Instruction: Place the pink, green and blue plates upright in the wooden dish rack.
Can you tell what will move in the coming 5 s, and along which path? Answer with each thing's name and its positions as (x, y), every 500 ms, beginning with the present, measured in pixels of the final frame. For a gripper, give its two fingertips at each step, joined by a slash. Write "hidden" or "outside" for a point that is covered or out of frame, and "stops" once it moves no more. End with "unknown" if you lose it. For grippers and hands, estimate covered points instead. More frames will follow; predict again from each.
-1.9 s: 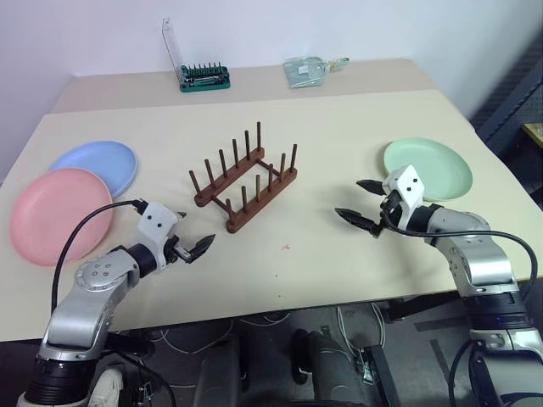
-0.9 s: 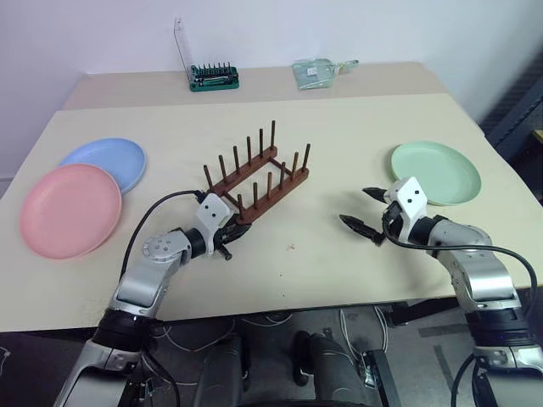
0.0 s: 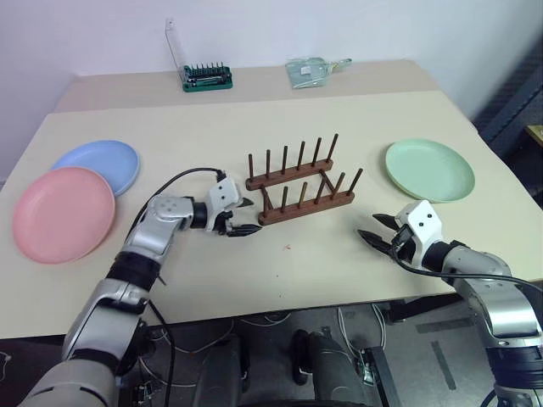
wooden dish rack: (301, 184) (305, 181) (299, 165) (292, 160) (294, 161) (298, 161) (300, 161) (298, 161) (300, 161) (297, 161) (295, 160)
pink plate: (64, 215) (69, 212) (67, 214) (58, 217) (60, 216) (63, 215) (71, 211) (108, 190) (176, 118) (218, 101) (248, 94)
left gripper: (254, 203)/(262, 227) (270, 215)/(276, 227) (262, 197)/(269, 204) (154, 171)/(180, 179) (0, 244)/(8, 229) (32, 271)/(41, 260) (51, 251)/(59, 240) (69, 218)/(70, 214) (125, 127)/(126, 123) (167, 103)/(169, 100) (196, 90)/(209, 80)
right gripper: (372, 215)/(357, 230) (350, 206)/(343, 212) (342, 188)/(335, 192) (317, 185)/(306, 204) (295, 185)/(284, 215) (283, 182)/(273, 214) (287, 187)/(276, 219) (288, 179)/(276, 213) (276, 144)/(264, 186) (265, 145)/(258, 159) (262, 144)/(258, 141)

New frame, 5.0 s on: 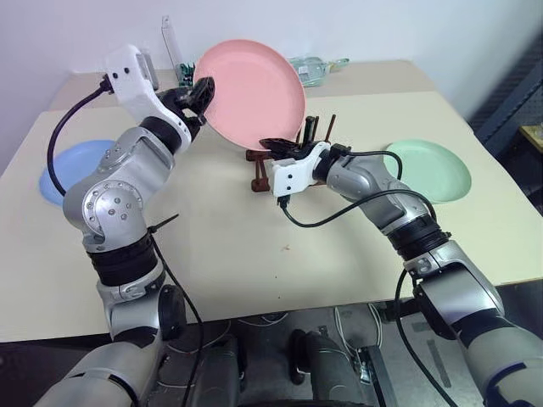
pink plate: (249, 95) (312, 61) (337, 73) (339, 104) (341, 126) stops
green plate: (427, 170) (426, 170) (426, 170) (426, 170) (427, 170) (428, 170) (431, 164) (377, 95) (324, 34) (312, 70) (308, 100)
left gripper: (197, 91)/(211, 79) (128, 112)/(167, 114) (221, 193)/(245, 216) (228, 200)/(251, 224) (234, 205)/(256, 230) (239, 209)/(260, 235) stops
right gripper: (262, 144)/(259, 141) (316, 102)/(308, 106) (341, 85)/(331, 87) (342, 94)/(331, 98) (368, 86)/(348, 91) (414, 162)/(386, 182) (419, 170)/(411, 180) (381, 82)/(373, 87) (342, 1)/(333, 1) (329, 26)/(314, 30) (324, 54)/(301, 61)

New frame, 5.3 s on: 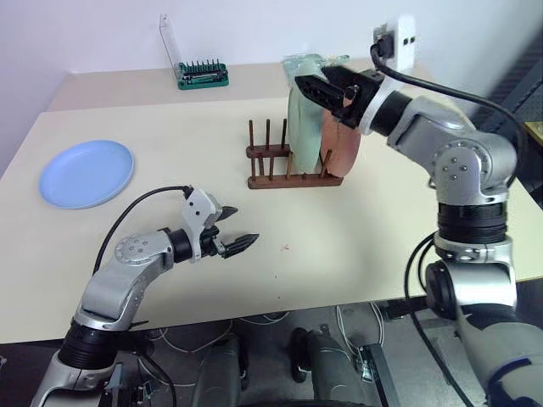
green plate: (305, 116) (303, 125) (307, 126) (310, 126) (306, 126) stops
blue plate: (87, 174) (87, 174) (92, 171) (116, 146) (176, 97) (201, 95) (227, 94) (222, 69) (239, 58) (258, 99) (260, 116)
left gripper: (238, 209)/(260, 235) (114, 176)/(135, 171) (65, 189)/(74, 175) (88, 173)/(92, 166) (132, 121)/(134, 118) (153, 109)/(160, 103) (174, 96)/(186, 88) (65, 103)/(106, 84) (156, 182)/(190, 190) (193, 197)/(223, 215) (201, 202)/(229, 221)
right gripper: (321, 69)/(294, 78) (288, 85)/(269, 123) (255, 121)/(243, 164) (251, 133)/(239, 179) (238, 133)/(231, 183) (239, 141)/(234, 164) (240, 148)/(237, 144) (231, 108)/(224, 107) (237, 64)/(226, 66) (259, 86)/(245, 89) (273, 79)/(243, 88)

